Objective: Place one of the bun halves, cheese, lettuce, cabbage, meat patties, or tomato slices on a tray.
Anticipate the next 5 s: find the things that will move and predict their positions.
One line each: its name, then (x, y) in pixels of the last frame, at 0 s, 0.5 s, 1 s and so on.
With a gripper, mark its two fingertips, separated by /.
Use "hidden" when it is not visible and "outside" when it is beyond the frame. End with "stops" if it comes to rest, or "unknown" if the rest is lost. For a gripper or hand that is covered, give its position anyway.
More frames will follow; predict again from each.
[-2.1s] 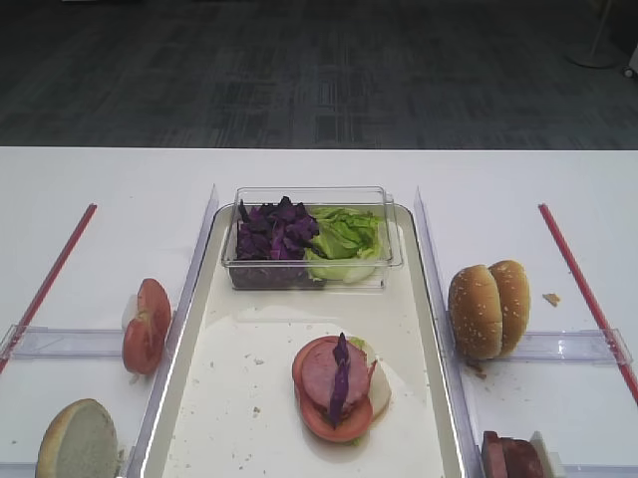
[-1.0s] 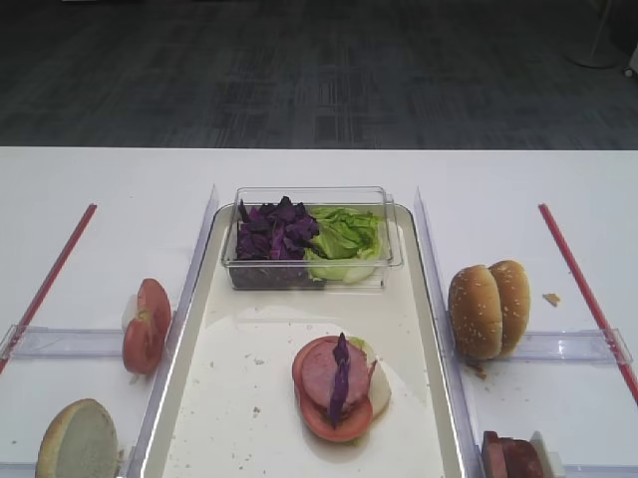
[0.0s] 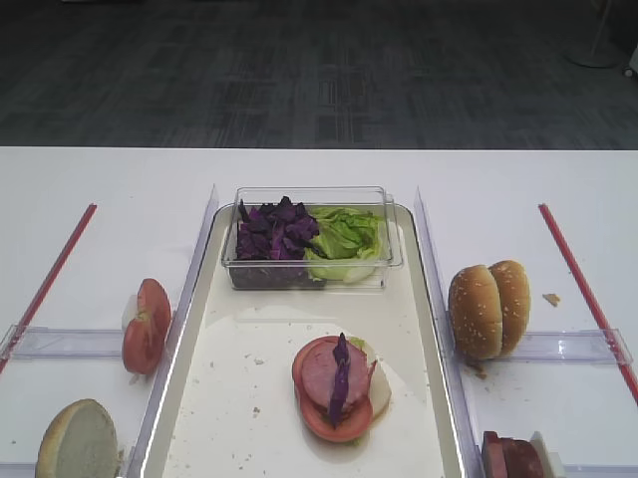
robot's right gripper: outside outside outside outside outside outside outside (587, 251)/outside (488, 254)/(551, 256) (454, 270)/(513, 273) (444, 284)/(501, 286)

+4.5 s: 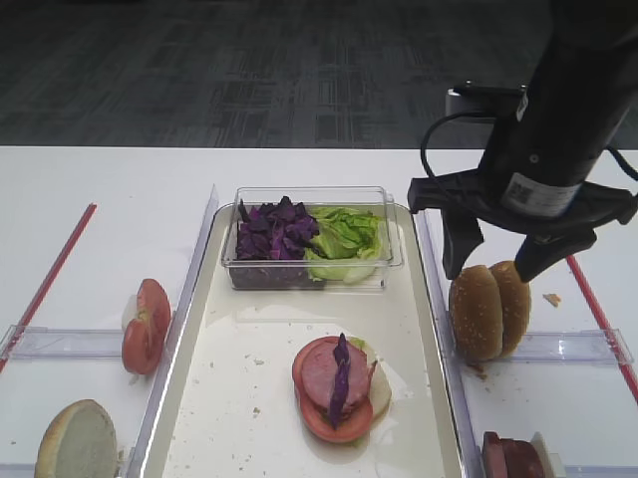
sesame bun half: (476, 312) (476, 312) (476, 312) (476, 312) (476, 312) (476, 312) (476, 314) (476, 315) (482, 302) (487, 288) (492, 275)
robot's right gripper: (453, 270)/(512, 273) (444, 284)/(500, 286) (436, 286)/(491, 288) (434, 306)/(487, 308) (435, 314)/(484, 314) (441, 319)/(482, 319) (453, 321)/(480, 321) (454, 322)/(481, 321) (453, 310)/(481, 310) (457, 289)/(485, 289) (463, 275)/(492, 275)

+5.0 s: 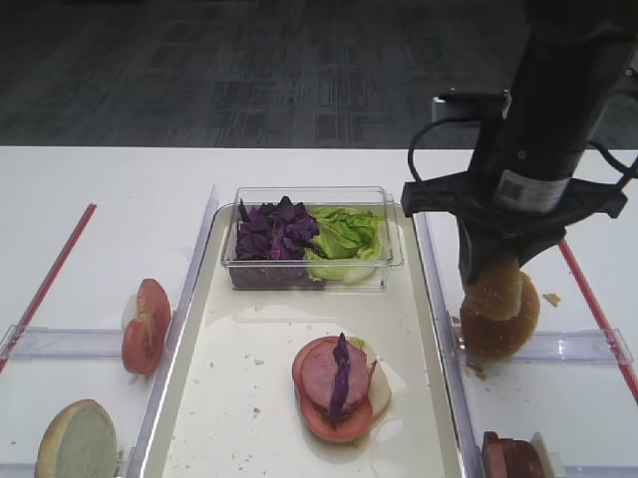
sesame bun half: (492, 274) (490, 276) (496, 287) (533, 327) (548, 344) (528, 330) (456, 311) (382, 291) (335, 279) (323, 278) (318, 294)
robot's right gripper: (464, 275)/(493, 275) (471, 276)/(501, 276) (444, 284)/(475, 283) (479, 305)/(514, 304) (512, 351)/(548, 350) (499, 338)/(534, 337) (427, 309)/(459, 312) (337, 280)/(366, 290) (299, 269)/(326, 282) (290, 257)/(317, 271) (291, 286)/(316, 299)

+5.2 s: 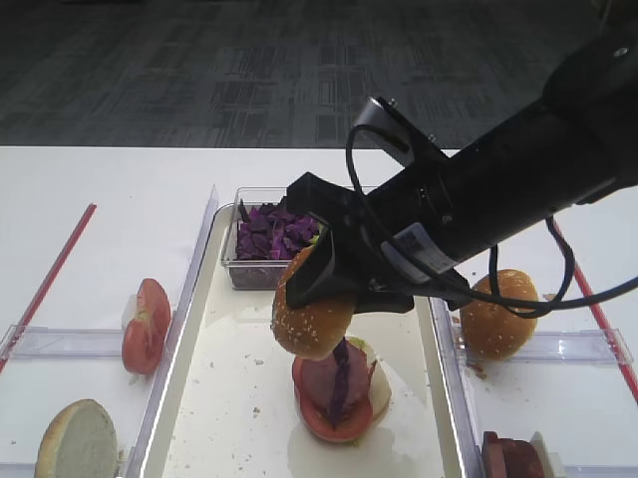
sesame bun half: (315, 302) (331, 328) (347, 355) (340, 361) (334, 353) (334, 349) (330, 355) (326, 362) (325, 364) stops
robot's right gripper: (286, 291)/(311, 303) (297, 284)/(320, 297) (326, 342)/(347, 355) (319, 351)/(338, 364) (314, 342)/(333, 354) (314, 338)/(333, 351) (313, 347)/(332, 360) (308, 349)/(327, 362) (305, 347)/(331, 365) (318, 340)/(342, 358) (337, 337)/(362, 356)

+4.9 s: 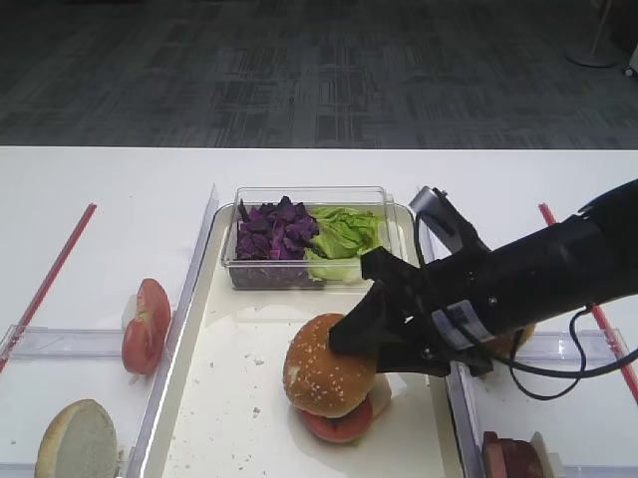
robot's right gripper: (332, 341)/(357, 359) (350, 332)/(374, 352) (355, 337)/(379, 356) (402, 299)/(423, 320) (401, 293)/(422, 315) (398, 213)/(418, 240) (405, 126)/(427, 159) (413, 26)/(438, 67) (430, 52)/(457, 86) (505, 140)/(542, 157) (601, 182)/outside

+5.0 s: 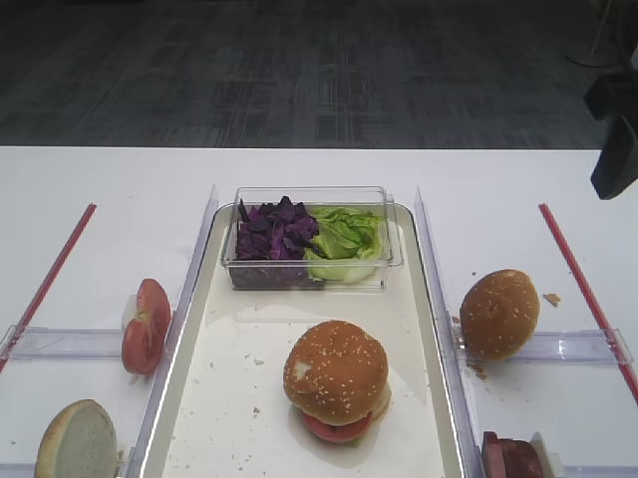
robot's right gripper: (604, 183)/outside (622, 183)/outside outside outside outside outside outside stops

